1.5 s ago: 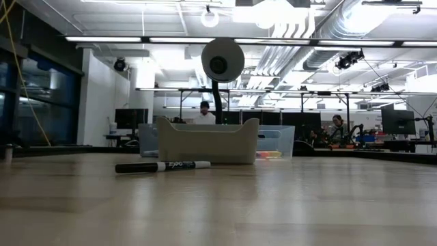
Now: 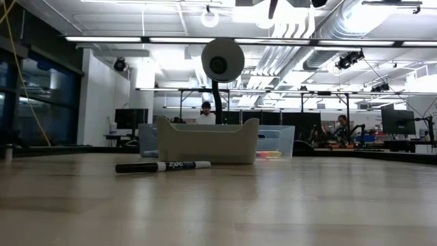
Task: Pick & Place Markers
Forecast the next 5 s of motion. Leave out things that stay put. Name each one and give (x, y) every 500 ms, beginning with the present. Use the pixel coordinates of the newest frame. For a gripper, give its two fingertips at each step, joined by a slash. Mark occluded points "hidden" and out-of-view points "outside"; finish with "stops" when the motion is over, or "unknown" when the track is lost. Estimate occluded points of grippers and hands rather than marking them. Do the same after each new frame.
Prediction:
red marker: (274, 4) (255, 5) (236, 6) (213, 2) (208, 2) (204, 5) (201, 10) (198, 14) (189, 41) (176, 82) (165, 116)
robot's left gripper: outside (193, 8)/outside (207, 5)/outside outside outside outside outside outside (190, 49)/(192, 48) (172, 88)/(174, 87) (168, 127)/(170, 127)
robot's right gripper: outside outside outside outside outside outside outside outside outside outside/(311, 4) (306, 3)/(308, 12)

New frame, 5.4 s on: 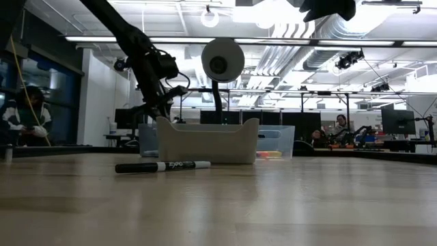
black Expo marker: (163, 167) (163, 167) (163, 167) (163, 167) (163, 167) (163, 167) (163, 167) (190, 169) (218, 171) (295, 180) (391, 181)
robot's left gripper: (167, 130)/(169, 129) (165, 131)/(169, 129) (165, 128)/(171, 125) (165, 104)/(171, 102) (151, 82)/(157, 80) (154, 76)/(161, 73) (171, 103)/(180, 98) (171, 132)/(191, 120) (162, 163)/(180, 160) (171, 163)/(187, 159) (157, 163)/(168, 160)
robot's right gripper: (301, 12)/(304, 20) (298, 16)/(302, 23) (302, 18)/(304, 26) (310, 12)/(312, 20) (324, 6)/(325, 15) outside/(333, 6) outside/(339, 2) outside/(344, 2) outside outside/(366, 7) outside/(412, 97)

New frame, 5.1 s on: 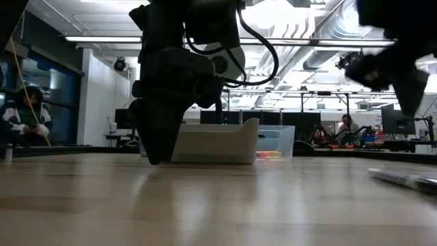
black Expo marker: (411, 181) (433, 178) hidden hidden hidden hidden hidden hidden hidden hidden hidden
robot's left gripper: (154, 163)/(163, 160) (153, 163)/(158, 159) (157, 163)/(159, 160) (157, 163)/(157, 161) (157, 163)/(157, 161) (159, 163)/(159, 161) (160, 163)/(160, 161) (164, 163)/(164, 160) (164, 163)/(165, 160) (164, 163)/(165, 160) (168, 163)/(169, 158)
robot's right gripper: outside/(411, 113) (418, 125)/(436, 136) outside outside outside outside outside outside outside outside outside

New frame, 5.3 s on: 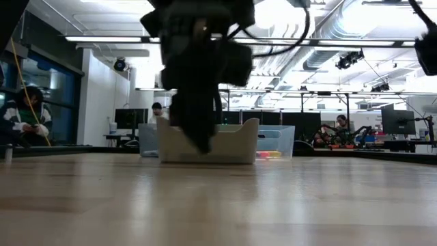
black Expo marker: hidden (403, 54) (371, 10) (356, 5) (352, 4) (353, 4) (329, 27) (274, 49) (229, 67) (195, 83) (168, 100)
robot's left gripper: (199, 154)/(204, 139) (319, 21)/outside outside outside outside outside outside (281, 40)/(283, 37) (234, 46)/(236, 45) (189, 66)/(191, 65) (171, 95)/(173, 94)
robot's right gripper: outside (425, 63)/(425, 67) outside/(362, 2) outside outside outside outside/(351, 2) (373, 13)/(365, 33) (375, 29)/(369, 46) (373, 30)/(367, 47) (365, 27)/(361, 44)

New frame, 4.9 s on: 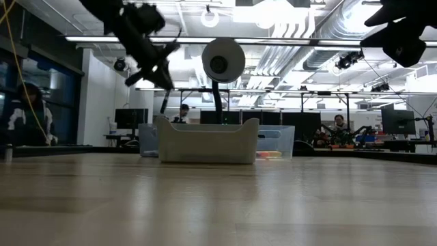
black Expo marker: (167, 96) (169, 113) (168, 119) hidden hidden hidden hidden hidden hidden hidden hidden
robot's left gripper: (173, 89)/(175, 88) (172, 113)/(174, 112) (171, 120)/(173, 119) (168, 129)/(170, 128) (167, 128)/(173, 126) (178, 85)/(182, 82) (166, 68)/(169, 61) (147, 68)/(149, 60) (129, 68)/(129, 60) (122, 74)/(122, 67) (120, 84)/(121, 77)
robot's right gripper: (368, 26)/(363, 44) (356, 29)/(355, 45) (356, 32)/(355, 48) (355, 35)/(355, 51) (357, 37)/(357, 53) (355, 27)/(355, 44) (355, 21)/(354, 37) outside/(361, 18) (368, 0)/(366, 15) (370, 13)/(368, 28) (357, 11)/(348, 28)

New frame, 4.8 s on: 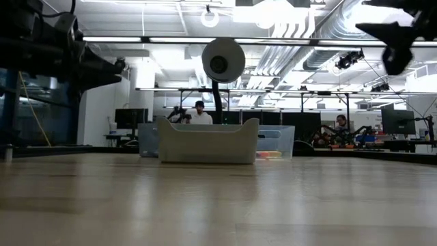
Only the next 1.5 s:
robot's right gripper: (365, 8)/(357, 27) (356, 35)/(348, 47) (358, 52)/(351, 61) (358, 50)/(352, 61)

